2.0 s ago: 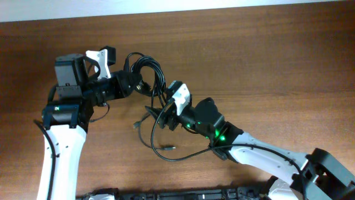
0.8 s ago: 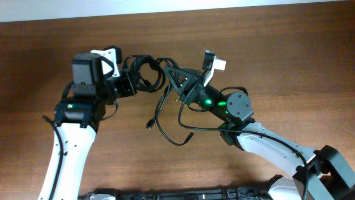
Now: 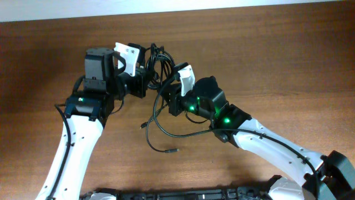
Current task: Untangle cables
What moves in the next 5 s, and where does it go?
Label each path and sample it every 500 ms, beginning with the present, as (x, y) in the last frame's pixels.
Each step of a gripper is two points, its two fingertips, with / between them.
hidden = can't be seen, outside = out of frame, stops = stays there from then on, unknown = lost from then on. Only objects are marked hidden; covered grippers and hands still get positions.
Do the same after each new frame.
black USB cable: (158, 84) (156, 87) (162, 95) (164, 108) (162, 111) (163, 115) (166, 117) (170, 111) (174, 105) (171, 103) (169, 101)
black USB cable: (158, 93) (157, 95) (162, 101) (165, 110) (165, 112) (165, 116) (169, 119) (173, 114) (176, 106) (174, 104) (173, 103)
black USB cable: (160, 69) (159, 72) (167, 83) (169, 101) (169, 106) (169, 111) (170, 110) (172, 103) (174, 94) (172, 93) (170, 91)
robot's left gripper: (152, 73)/(153, 74) (149, 74)/(150, 75) (158, 83)/(160, 84) (154, 74)/(169, 85) (161, 74)/(175, 86) (162, 77)/(173, 87) (148, 82)/(159, 91) (156, 97)/(156, 97) (146, 95)/(146, 95) (127, 90)/(155, 87) (138, 86)/(163, 87)
robot's right gripper: (159, 88)/(159, 88) (162, 100)/(176, 93) (169, 91)/(178, 79) (172, 96)/(172, 95) (173, 100)/(173, 100) (172, 105)/(172, 105) (172, 102)/(172, 102) (174, 95)/(174, 94) (181, 80)/(181, 80) (184, 78)/(184, 77) (178, 80)/(178, 80)

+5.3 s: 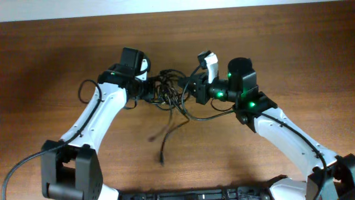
black USB cable: (168, 99) (139, 95) (141, 95) (150, 98) (156, 100) (159, 96) (142, 95) (117, 99) (107, 110) (109, 115) (111, 115)
black USB cable: (171, 102) (145, 92) (147, 95) (156, 99) (163, 99) (169, 95) (158, 99) (141, 105) (129, 111) stops
black USB cable: (169, 91) (141, 85) (145, 88) (155, 93) (161, 92) (162, 88) (159, 98) (146, 108) (136, 112) stops
robot's left gripper: (149, 91)/(149, 91) (114, 82)/(114, 82) (124, 78)/(124, 78) (141, 79)/(141, 79) (152, 83)/(152, 83) (144, 87)/(144, 87) (109, 86)/(109, 86) (83, 90)/(83, 90) (79, 103)/(94, 86) (100, 91)/(119, 78) (162, 57)/(183, 66)
robot's right gripper: (181, 81)/(181, 81) (206, 99)/(206, 99) (189, 97)/(199, 94) (147, 99)/(161, 100) (159, 83)/(163, 85) (157, 79)/(157, 79) (206, 77)/(206, 77) (252, 70)/(253, 70) (234, 71)/(248, 77) (218, 89)/(235, 98) (213, 94)/(231, 103)

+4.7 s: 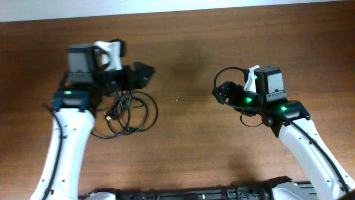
black USB cable: (111, 114) (111, 115) (111, 116) (113, 117) (113, 117) (113, 117) (114, 115) (124, 98) (136, 84) (128, 89) (119, 90)
black USB cable: (129, 114) (129, 114) (129, 114) (129, 114) (128, 114) (128, 115) (131, 112) (154, 87) (186, 57) (216, 64) (231, 73)
black USB cable: (134, 113) (134, 113) (134, 113) (134, 113) (133, 113) (132, 114) (135, 112) (157, 99) (184, 69) (212, 73) (215, 81)
tiny metallic scrap: (177, 99) (177, 99) (177, 99) (177, 99) hidden hidden (178, 99) (184, 100) (189, 99) stops
robot's left gripper: (137, 71)/(156, 69) (123, 56)/(145, 59) (100, 101)/(116, 89) (117, 101)/(117, 101) (120, 93)/(120, 93) (121, 91)/(121, 91) (124, 88)/(124, 88) (96, 81)/(96, 81) (93, 82)/(93, 82) (86, 79)/(86, 79) (59, 58)/(59, 58)
robot's right gripper: (213, 92)/(231, 101) (214, 96)/(231, 105) (213, 96)/(232, 105) (203, 99)/(221, 108) (142, 100)/(156, 103) (123, 108)/(135, 113) (107, 113)/(109, 114) (149, 81)/(149, 81) (203, 25)/(203, 25) (273, 34)/(273, 34) (280, 61)/(280, 61)

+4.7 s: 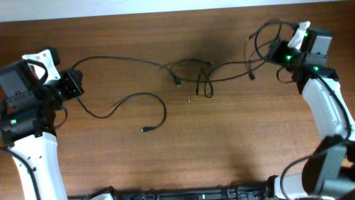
black USB cable: (124, 91) (115, 89) (106, 87) (113, 85) (110, 90) (122, 92) (133, 94) (130, 93) (133, 93) (156, 79) (199, 60)
black USB cable: (227, 67) (234, 77) (241, 88) (229, 95) (230, 93) (228, 94) (226, 97) stops
black USB cable: (223, 74) (210, 86) (198, 97) (195, 102) (201, 100) (214, 97) (225, 96) stops
robot's left gripper: (80, 73)/(80, 73) (40, 65)/(40, 65) (65, 48)/(65, 48) (93, 43)/(93, 43) (78, 54)/(79, 53) (85, 65)/(86, 64) (100, 86)/(126, 73) (76, 92)/(102, 75) stops
robot's right gripper: (270, 47)/(271, 47) (293, 66)/(293, 66) (266, 74)/(270, 77) (210, 77)/(227, 78) (178, 125)/(189, 111) (209, 78)/(209, 78) (208, 89)/(232, 83) (145, 107)/(163, 92) (143, 101)/(159, 88) (178, 62)/(178, 62) (251, 25)/(251, 25)

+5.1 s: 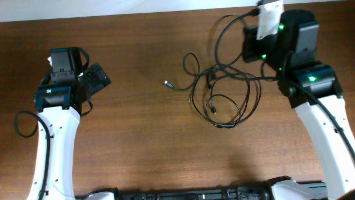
black USB cable: (207, 59) (172, 91) (165, 91) (158, 90) (170, 71) (336, 75) (348, 89) (349, 96) stops
black USB cable: (226, 97) (226, 97) (226, 97) (226, 97) (226, 97) (226, 97) (226, 97) (226, 97) (226, 97) (221, 88) (215, 77)
tiny metallic scrap: (189, 99) (190, 99) (191, 99) (194, 100) (203, 101) stops
robot's left gripper: (76, 92)/(101, 75) (76, 92)/(101, 76) (76, 92)/(101, 75) (76, 92)/(101, 75) (76, 92)/(101, 76) (76, 92)/(101, 76) (76, 92)/(101, 76) (76, 92)/(101, 76) (76, 92)/(101, 75) (84, 92)/(109, 77) (97, 86)/(123, 79)
robot's right gripper: (239, 33)/(240, 33) (188, 81)/(188, 81) (172, 87)/(187, 77) (182, 84)/(182, 84) (195, 30)/(196, 30) outside outside outside (354, 58)/outside (230, 79)/(249, 73) (226, 109)/(231, 108)

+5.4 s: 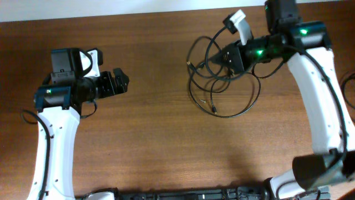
black USB cable: (210, 69) (215, 56) (255, 51) (269, 48) (303, 47) (328, 48) (330, 46) (332, 45) stops
black USB cable: (224, 91) (222, 89) (228, 84) (233, 82) stops
tiny metallic scrap: (203, 101) (198, 93) (195, 88) stops
robot's left gripper: (102, 86)/(128, 79) (116, 86)/(141, 81) stops
robot's right gripper: (211, 59)/(212, 59) outside outside (302, 4)/(302, 4) outside outside (336, 38)/(337, 38) (309, 43)/(332, 45) (291, 41)/(315, 53) (204, 77)/(228, 80) (210, 74)/(210, 74)

